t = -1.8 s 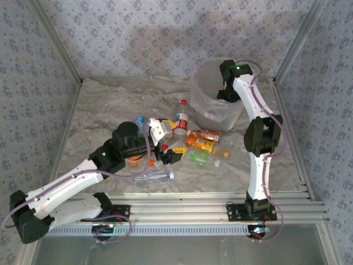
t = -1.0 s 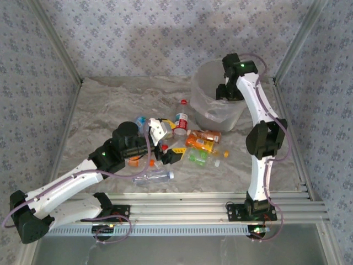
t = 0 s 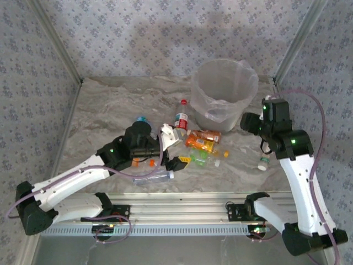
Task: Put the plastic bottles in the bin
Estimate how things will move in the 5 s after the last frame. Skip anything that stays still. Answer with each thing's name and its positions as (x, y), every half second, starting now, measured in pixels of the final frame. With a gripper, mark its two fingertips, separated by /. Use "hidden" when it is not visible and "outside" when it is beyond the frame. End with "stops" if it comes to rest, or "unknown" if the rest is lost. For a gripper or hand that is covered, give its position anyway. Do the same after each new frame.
beige-label bottle with white cap: (268, 152) (268, 152) (268, 152) (268, 152) (268, 152) (268, 147) (267, 130) (252, 102) (234, 82) (224, 81) (222, 88)
robot's left gripper: (183, 136)/(190, 158) (188, 142)/(194, 164) (189, 142)/(195, 164) (189, 143)/(196, 164) (189, 144)/(196, 165) (189, 143)/(195, 164) (188, 142)/(195, 163) (186, 140)/(194, 161) (182, 133)/(191, 155) stops
robot's right gripper: (247, 119)/(263, 123) (259, 142)/(277, 152) (261, 143)/(278, 154) (260, 145)/(276, 155) (260, 147)/(274, 155) (263, 144)/(273, 150) (264, 127)/(274, 133) (247, 96)/(260, 99) (228, 76)/(240, 76) (215, 79)/(226, 77) (215, 95)/(225, 95)

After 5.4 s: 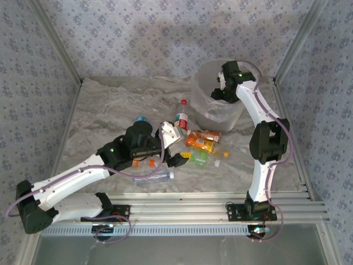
beige-label bottle with white cap: (222, 93) hidden hidden (220, 105) stops
robot's left gripper: (181, 131)/(190, 153) (181, 131)/(190, 153) (181, 131)/(190, 153) (180, 130)/(189, 152) (180, 131)/(189, 153) (178, 136)/(185, 159) (176, 136)/(186, 158) (176, 136)/(186, 157) (177, 136)/(187, 157) (177, 136)/(186, 157) (173, 131)/(183, 152)
robot's right gripper: (215, 103)/(225, 102) (215, 103)/(228, 102) (216, 100)/(230, 100) (224, 94)/(240, 94) (210, 128)/(225, 124) (197, 155)/(211, 148) (193, 162)/(206, 153) (192, 162)/(205, 151) (193, 163)/(205, 153) (193, 167)/(205, 160) (195, 165)/(205, 161)

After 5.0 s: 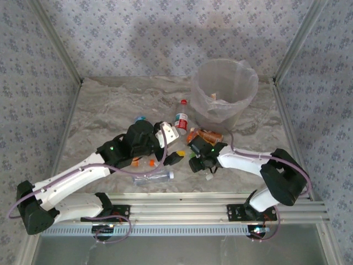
green-label bottle: (200, 162) (197, 152) (209, 125) (221, 98) (228, 82) hidden hidden hidden hidden (229, 99) (229, 99)
robot's left gripper: (173, 131)/(183, 151) (173, 126)/(184, 146) (173, 128)/(184, 148) (173, 129)/(184, 149) (173, 129)/(184, 149) (173, 129)/(184, 149) (173, 129)/(184, 149) (173, 130)/(184, 150) (168, 130)/(180, 150) (154, 149)/(168, 166) (152, 163)/(163, 177)
robot's right gripper: (195, 165)/(205, 161) (191, 154)/(201, 150) (198, 121)/(209, 117) (217, 82)/(230, 81) (223, 85)/(234, 85) (222, 96)/(234, 97) (223, 95)/(237, 96) (225, 85)/(238, 86) (215, 101)/(228, 99) (206, 135)/(217, 131) (205, 153)/(215, 147)

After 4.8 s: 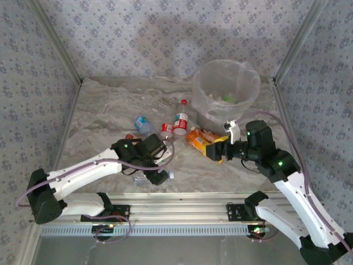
clear unlabelled water bottle: (153, 177) (153, 178) (153, 180) (154, 181) (160, 176) (171, 154) (178, 141) (184, 138) (194, 130) (212, 104) (230, 77)
robot's left gripper: (149, 160)/(163, 176) (152, 167)/(163, 180) (153, 172)/(164, 184) (157, 173)/(166, 182) (162, 170)/(169, 177) (169, 138)/(179, 137) (176, 131)/(182, 127) (180, 131)/(185, 127) (179, 129)/(190, 122) (180, 111)/(191, 128) (177, 124)/(188, 142)
robot's right gripper: (204, 147)/(215, 142) (207, 156)/(217, 149) (207, 157)/(216, 150) (207, 158)/(216, 151) (209, 156)/(220, 150) (205, 153)/(214, 147) (183, 155)/(193, 149) (176, 151)/(184, 147) (187, 149)/(193, 146) (211, 126)/(218, 124) (221, 91)/(230, 92)

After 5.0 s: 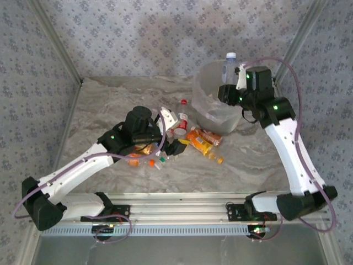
clear unlabelled water bottle: (230, 77) hidden hidden hidden hidden (226, 91) stops
clear bottle with green neck band: (172, 155) (172, 155) (172, 155) (172, 155) (172, 155) (172, 155) (172, 155) (172, 155) (172, 155) (175, 159) (181, 164)
robot's left gripper: (177, 123)/(188, 142) (176, 120)/(187, 139) (178, 123)/(189, 140) (176, 121)/(188, 138) (171, 119)/(183, 137) (173, 124)/(184, 143) (160, 134)/(171, 153) stops
robot's right gripper: (221, 91)/(230, 92) (230, 90)/(239, 91) (228, 89)/(243, 90) (228, 83)/(244, 84) (213, 120)/(225, 118) (197, 142)/(208, 140) (178, 143)/(194, 147) (169, 142)/(184, 149) (169, 142)/(182, 149) (171, 146)/(182, 148) (176, 160)/(191, 156)

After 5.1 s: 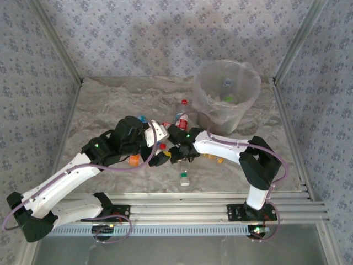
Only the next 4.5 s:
clear bottle with green neck band: (183, 166) (181, 166) (182, 164) (194, 138) (211, 101) (226, 71) (222, 75) (216, 86) (214, 92) (213, 95)
robot's left gripper: (157, 133)/(169, 153) (158, 134)/(169, 154) (163, 134)/(174, 154) (167, 123)/(180, 141) (169, 116)/(183, 133) (170, 118)/(184, 135) (170, 119)/(184, 137) (170, 120)/(183, 138) (170, 120)/(183, 139) (169, 123)/(181, 142)
robot's right gripper: (175, 158)/(190, 154) (173, 161)/(187, 156) (176, 157)/(186, 154) (183, 133)/(194, 130) (203, 89)/(215, 88) (225, 58)/(237, 61) (223, 56)/(233, 61) (213, 78)/(222, 82) (211, 80)/(224, 86) (212, 79)/(229, 82)

